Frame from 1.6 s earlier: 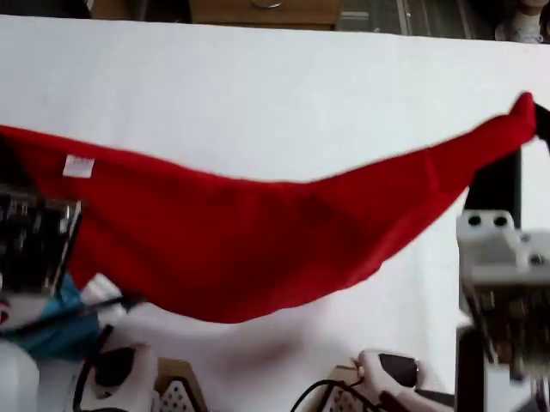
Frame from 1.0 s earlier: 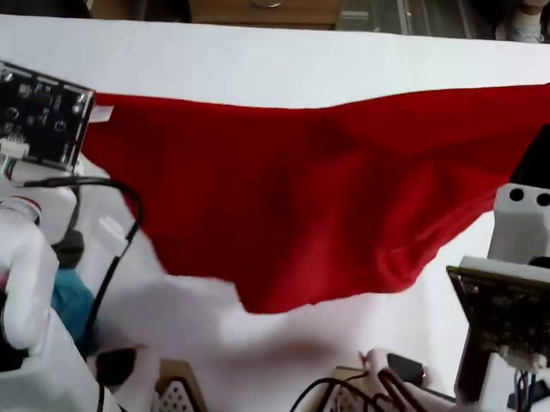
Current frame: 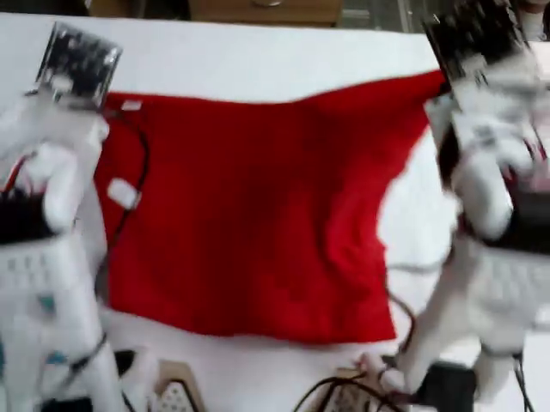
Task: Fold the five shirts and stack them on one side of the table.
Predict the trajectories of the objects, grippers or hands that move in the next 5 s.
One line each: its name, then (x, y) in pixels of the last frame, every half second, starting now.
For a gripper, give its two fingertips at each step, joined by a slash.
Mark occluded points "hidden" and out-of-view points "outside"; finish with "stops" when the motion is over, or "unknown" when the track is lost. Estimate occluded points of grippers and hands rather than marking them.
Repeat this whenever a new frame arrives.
red shirt: (253, 213) (255, 227) (257, 241) (262, 251) (266, 256) (264, 257) (262, 260) (261, 262) (258, 264) stops
left gripper: (91, 103)/(100, 105) (95, 142)/(102, 143) (98, 180)/(105, 182) (111, 238)/(117, 239) (127, 297)/(133, 298) (130, 303)/(136, 303) (108, 291)/(114, 292) (107, 300)/(113, 301) (104, 288)/(121, 288) (106, 252)/(142, 247) (123, 237)/(158, 232)
right gripper: (441, 82)/(449, 83) (412, 120)/(419, 119) (383, 158)/(390, 156) (367, 225)/(373, 222) (361, 300)/(367, 297) (363, 318)/(369, 314) (374, 302)/(381, 298) (382, 320)/(389, 316) (376, 309)/(391, 302) (350, 260)/(379, 250) (339, 239)/(363, 232)

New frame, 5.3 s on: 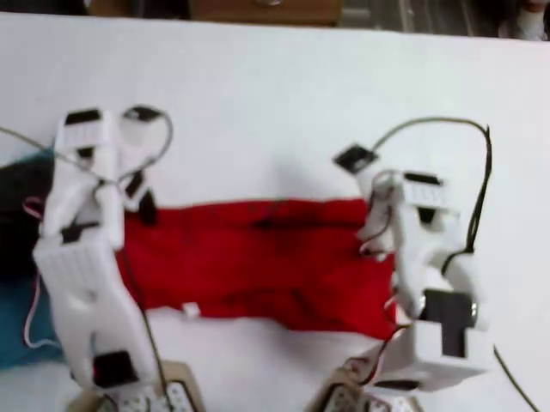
left gripper: (119, 232)/(150, 226) (110, 199)/(144, 189) (131, 251)/(166, 253) (125, 260)/(155, 263) (118, 249)/(147, 251) (127, 270)/(156, 277) (139, 264)/(170, 268) stops
right gripper: (360, 237)/(379, 232) (369, 221)/(394, 218) (356, 305)/(382, 293) (361, 309)/(387, 297) (372, 294)/(397, 284) (359, 312)/(384, 297) (335, 335)/(356, 312) (333, 330)/(349, 315) (333, 323)/(349, 306) (326, 283)/(347, 268) (331, 305)/(349, 284)

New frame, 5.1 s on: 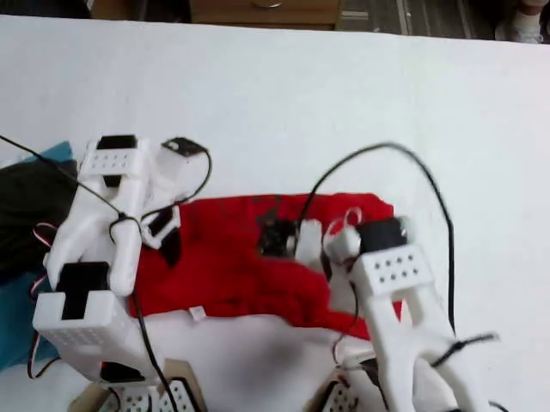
left gripper: (139, 263)/(171, 266) (139, 263)/(171, 266) (139, 263)/(171, 266) (139, 263)/(171, 266) (139, 263)/(171, 266) (141, 267)/(173, 272) (151, 286)/(181, 297) stops
right gripper: (332, 309)/(350, 288) (326, 339)/(342, 316) (321, 329)/(334, 316) (321, 326)/(333, 316) (313, 296)/(327, 285) (323, 252)/(337, 244) (320, 240)/(336, 232) (327, 274)/(343, 261) (333, 303)/(347, 290) (340, 264)/(351, 257) (346, 223)/(357, 220)

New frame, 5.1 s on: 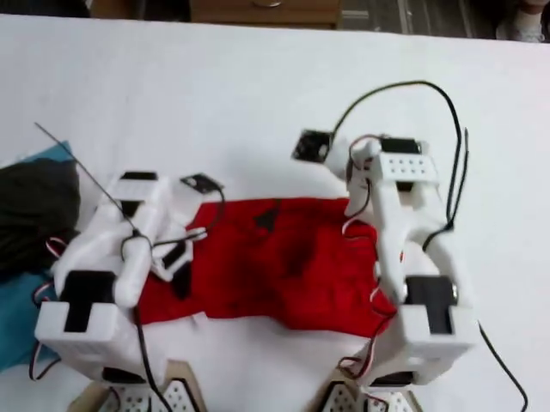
red shirt: (266, 262) (266, 262) (266, 262) (266, 262) (266, 262) (265, 259) (262, 252) stops
right gripper: (347, 215)/(358, 213) (336, 215)/(351, 209) (296, 256)/(315, 244) (300, 245)/(320, 234) (310, 330)/(328, 309) (310, 323)/(323, 310) (316, 278)/(327, 271) (321, 241)/(332, 235) (327, 276)/(344, 261) (326, 302)/(341, 286) (329, 284)/(340, 274)

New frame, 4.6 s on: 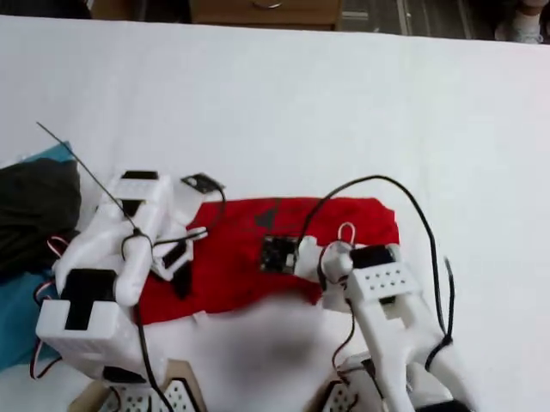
left gripper: (152, 287)/(181, 300) (152, 287)/(181, 300) (152, 287)/(181, 300) (152, 287)/(181, 300) (152, 287)/(181, 300) (152, 283)/(181, 295) (152, 273)/(182, 284) (151, 263)/(182, 273) (154, 281)/(184, 293) (144, 257)/(178, 261) (137, 249)/(169, 250)
right gripper: (326, 307)/(340, 291) (329, 278)/(340, 270) (328, 247)/(337, 242) (327, 220)/(339, 216) (319, 226)/(335, 218) (301, 251)/(320, 239) (301, 260)/(319, 248) (300, 269)/(317, 257) (300, 274)/(317, 260) (309, 254)/(332, 243) (315, 247)/(340, 237)

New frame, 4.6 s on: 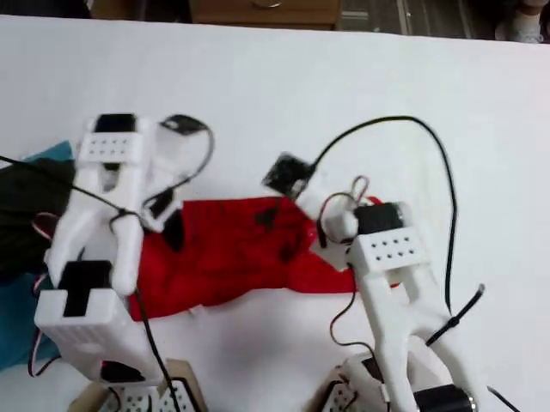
red shirt: (260, 250) (260, 250) (260, 250) (260, 250) (253, 248) (250, 243) (265, 244) (288, 245) (313, 245) stops
left gripper: (142, 250)/(176, 251) (135, 249)/(168, 250) (129, 247)/(159, 249) (123, 246)/(150, 247) (129, 242)/(141, 242) (133, 226)/(140, 226) (198, 221)/(206, 223) (281, 226)/(289, 229) (350, 239)/(357, 243) (353, 244)/(360, 253) (323, 219)/(334, 239)
right gripper: (311, 249)/(336, 239) (316, 247)/(341, 237) (321, 244)/(345, 235) (327, 242)/(350, 233) (327, 242)/(350, 233) (327, 245)/(350, 235) (398, 247)/(419, 240) (460, 259)/(481, 252) (481, 280)/(501, 271) (488, 291)/(509, 280) (503, 306)/(522, 295)

